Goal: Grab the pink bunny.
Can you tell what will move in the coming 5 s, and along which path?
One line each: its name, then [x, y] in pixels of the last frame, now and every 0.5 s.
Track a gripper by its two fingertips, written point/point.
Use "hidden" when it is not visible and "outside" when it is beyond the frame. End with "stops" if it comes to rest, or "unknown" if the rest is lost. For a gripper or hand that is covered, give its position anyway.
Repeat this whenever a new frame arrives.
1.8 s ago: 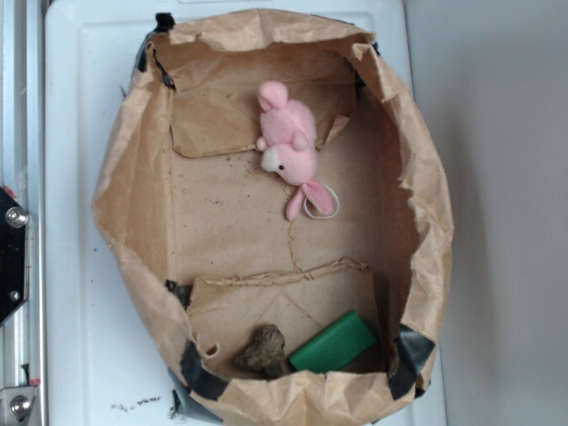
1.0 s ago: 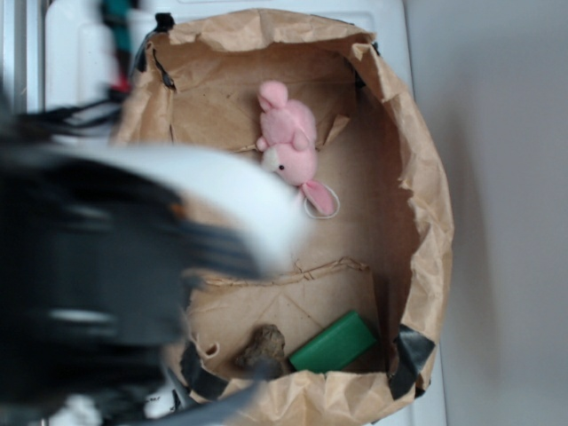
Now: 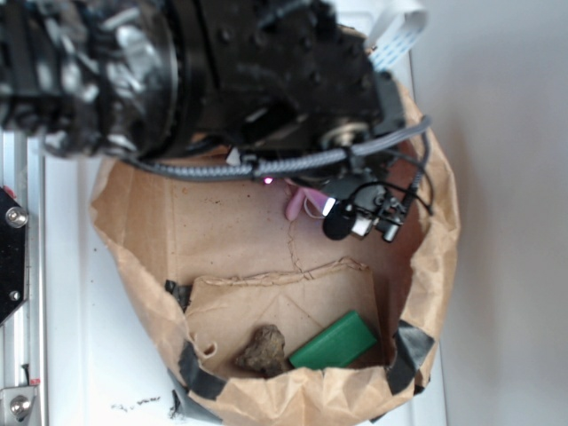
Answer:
pink plush bunny: [291, 147] [291, 147] [291, 145] [288, 139] hidden [272, 120] stops
black robot gripper: [268, 178]/[325, 208] [264, 168]/[313, 200] [264, 161]/[304, 193] [267, 160]/[300, 187] [229, 147]/[258, 175] [214, 149]/[247, 175] [219, 134]/[258, 153] [236, 110]/[290, 127] [239, 102]/[299, 117] [236, 108]/[294, 120] [248, 112]/[304, 126]

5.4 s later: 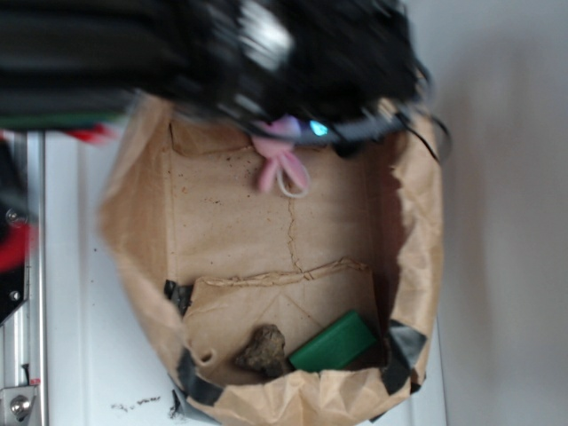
pink plush bunny: [280, 122] [296, 128] [312, 135] [315, 132] [316, 130] [295, 118] [282, 112] stops
black robot gripper: [260, 114]/[314, 129] [281, 130]/[330, 149] [302, 146]/[346, 170] [297, 153]/[339, 179] [292, 156]/[333, 184] [265, 180]/[303, 216] [251, 202]/[288, 247] [260, 202]/[298, 250] [272, 186]/[310, 232] [272, 171]/[308, 215] [274, 152]/[307, 195]

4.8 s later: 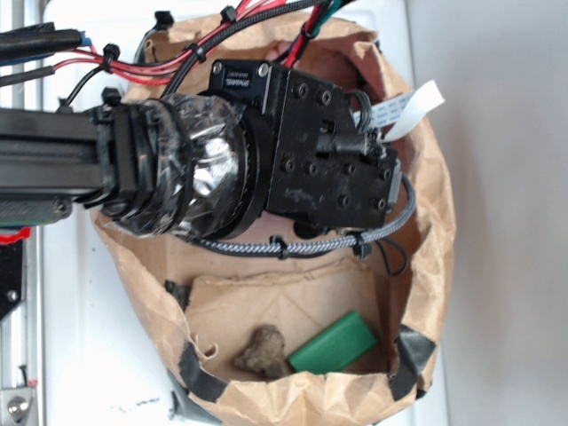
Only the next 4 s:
pink plush bunny: [282, 112] hidden [289, 114] hidden hidden [280, 144] hidden hidden [318, 199]
black robot gripper: [268, 162]/[302, 205] [285, 140]/[317, 182] [298, 135]/[329, 174] [294, 139]/[320, 173] [289, 146]/[309, 169] [261, 168]/[279, 186] [259, 180]/[276, 199] [290, 173]/[302, 199] [293, 178]/[302, 211]

